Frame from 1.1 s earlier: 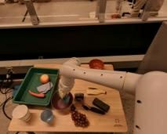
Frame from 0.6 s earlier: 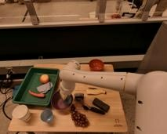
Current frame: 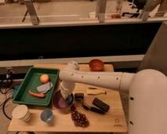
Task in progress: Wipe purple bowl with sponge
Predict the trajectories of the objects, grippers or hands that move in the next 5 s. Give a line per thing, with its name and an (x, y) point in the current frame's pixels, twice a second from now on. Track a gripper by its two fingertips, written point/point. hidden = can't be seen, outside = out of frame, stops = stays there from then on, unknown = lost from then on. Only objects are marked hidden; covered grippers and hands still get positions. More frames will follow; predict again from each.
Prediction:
blue sponge: (69, 99) (62, 99) (61, 102) (62, 101) (63, 100) (64, 99) (69, 102) (72, 99) (68, 99) (65, 101) (69, 102)
purple bowl: (63, 101) (62, 97) (61, 100) (61, 99) (62, 98) (63, 97) (64, 101) (66, 100) (65, 98) (63, 99) (64, 101)
robot's right gripper: (66, 97)/(65, 98) (60, 98)/(59, 98) (59, 102)/(58, 103) (68, 100)/(68, 101) (65, 97)/(65, 98) (61, 99)/(60, 100) (66, 101)/(65, 102) (70, 97)/(69, 98) (65, 97)/(64, 98) (62, 101)/(61, 101) (66, 101)/(66, 101)

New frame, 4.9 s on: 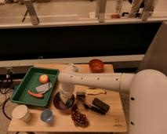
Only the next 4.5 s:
blue sponge: (68, 102) (71, 99) (68, 97) (64, 98) (65, 100) (70, 99) (68, 97) (65, 98) (66, 103) (68, 100)
purple bowl: (64, 101) (65, 100) (65, 97) (62, 96) (62, 99) (64, 101) (64, 97) (63, 96) (63, 101) (64, 99)
robot's right gripper: (66, 101)/(65, 102) (68, 98)/(68, 98) (66, 95)/(65, 96) (60, 98)/(60, 98) (63, 100)/(62, 101) (68, 98)/(67, 99) (66, 96)/(65, 96) (61, 98)/(61, 99) (63, 102)/(63, 103) (67, 98)/(66, 99)

